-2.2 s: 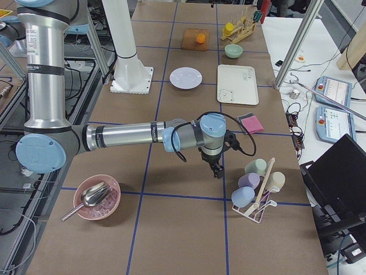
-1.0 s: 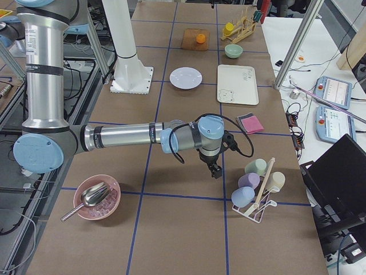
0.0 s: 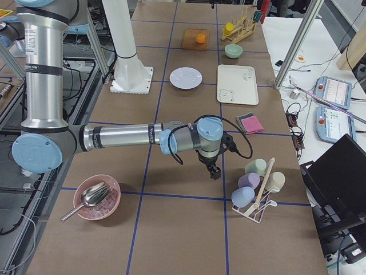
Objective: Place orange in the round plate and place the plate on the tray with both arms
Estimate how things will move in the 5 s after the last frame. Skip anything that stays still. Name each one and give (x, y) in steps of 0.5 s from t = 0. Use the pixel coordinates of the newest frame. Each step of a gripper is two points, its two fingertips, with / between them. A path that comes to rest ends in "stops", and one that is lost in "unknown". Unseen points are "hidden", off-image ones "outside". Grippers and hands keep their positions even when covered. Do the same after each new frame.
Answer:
robot's left gripper: (221, 4)/(214, 8) (221, 4)/(214, 8) (218, 12)/(212, 16) (210, 27)/(205, 31) (205, 33)/(199, 38) (204, 34)/(198, 38) (203, 34)/(197, 39) (203, 34)/(197, 39) (205, 34)/(199, 39) stops

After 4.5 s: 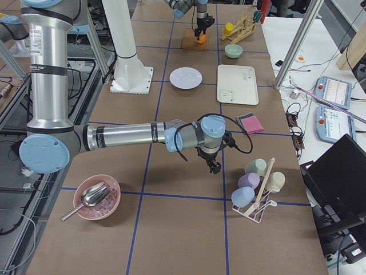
orange: (201, 38) (201, 40) (202, 41) (201, 45) (197, 58) (193, 66) (187, 73) (186, 75) (186, 77) stops
robot's left gripper: (205, 35)/(199, 40) (206, 36)/(200, 41) (205, 38)/(201, 42) (208, 44)/(204, 48) (201, 57)/(197, 61) (196, 66)/(192, 71) (191, 72)/(187, 77) (190, 74)/(185, 79) (190, 75)/(186, 80) (191, 74)/(186, 80) (192, 67)/(187, 73)
robot's right gripper: (200, 156)/(211, 171) (200, 156)/(211, 171) (200, 155)/(211, 171) (201, 152)/(212, 167) (202, 146)/(214, 160) (202, 143)/(213, 157) (202, 142)/(213, 156) (201, 142)/(212, 156) (201, 142)/(212, 156) (201, 142)/(212, 156) (205, 135)/(215, 149)

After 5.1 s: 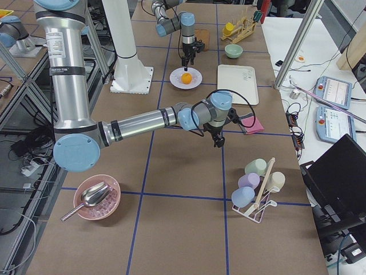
orange: (186, 78) hidden hidden hidden hidden (186, 78) (186, 78) (187, 78) (189, 76) (191, 73) (203, 70)
round white plate: (186, 78) (186, 78) (186, 78) (186, 78) (186, 78) (186, 78) (186, 78) (186, 78) (187, 76) (188, 75) (200, 72)
robot's left gripper: (193, 65)/(187, 71) (199, 56)/(193, 61) (203, 52)/(197, 56) (204, 50)/(199, 54) (209, 44)/(204, 49) (215, 28)/(210, 32) (215, 24)/(211, 28) (215, 24)/(211, 28) (215, 23)/(210, 27) stops
robot's right gripper: (205, 131)/(215, 145) (204, 108)/(210, 121) (198, 84)/(200, 97) (197, 72)/(196, 86) (194, 76)/(192, 89) (186, 77)/(184, 90) (184, 78)/(182, 90) (185, 79)/(183, 89) (185, 81)/(184, 86) (186, 81)/(186, 82) (191, 79)/(191, 80)

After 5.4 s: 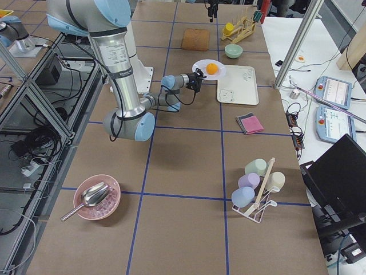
orange: (212, 69) (224, 72) (236, 76) (242, 78) stops
round white plate: (209, 70) (221, 74) (233, 77) (239, 79) stops
robot's left gripper: (216, 18)/(212, 22) (216, 14)/(213, 18) (217, 13)/(213, 17) (217, 13)/(214, 17) (218, 12)/(214, 16) (221, 8)/(215, 13) (221, 9)/(214, 14) (220, 9)/(213, 14) (219, 5)/(212, 10) stops
robot's right gripper: (206, 77)/(206, 78) (230, 79)/(230, 80) (235, 83)/(234, 85) (229, 77)/(224, 87) (224, 80)/(220, 95) (219, 113)/(223, 128) (209, 155)/(220, 170) (211, 167)/(224, 181) (210, 169)/(224, 184) (207, 165)/(221, 182) (208, 160)/(221, 176)

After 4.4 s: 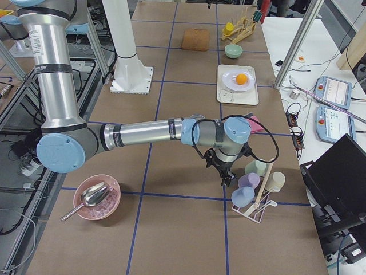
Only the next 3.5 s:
robot's right gripper: (208, 167)/(222, 183) (207, 161)/(221, 177) (209, 156)/(222, 172) (210, 150)/(224, 165) (210, 145)/(224, 160) (210, 145)/(224, 160) (210, 146)/(225, 161) (210, 150)/(224, 165)

